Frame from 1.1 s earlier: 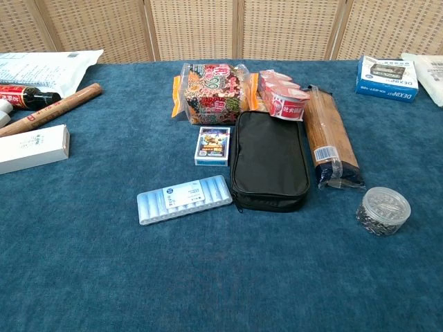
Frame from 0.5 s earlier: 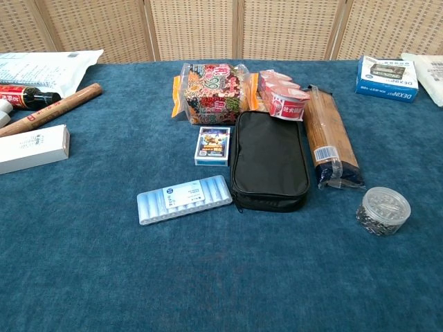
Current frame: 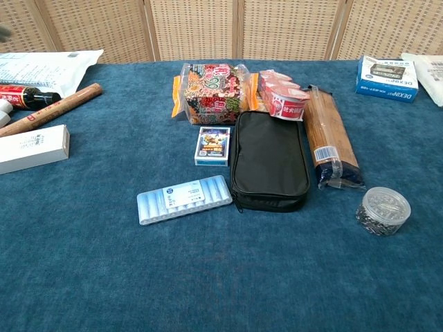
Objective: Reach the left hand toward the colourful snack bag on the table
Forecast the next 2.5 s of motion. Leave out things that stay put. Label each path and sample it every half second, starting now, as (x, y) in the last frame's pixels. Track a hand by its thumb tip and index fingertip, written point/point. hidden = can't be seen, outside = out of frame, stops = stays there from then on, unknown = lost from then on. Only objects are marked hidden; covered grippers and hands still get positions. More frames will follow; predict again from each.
colourful snack bag with orange ends: (215, 93) (215, 93) (215, 93) (215, 93) (212, 90) (194, 67)
five-fingered robot hand: (0, 93)/(10, 33) (93, 104)/(113, 39) (157, 108)/(176, 47) (195, 119)/(211, 66) (213, 109)/(219, 69) (200, 74)/(194, 43)

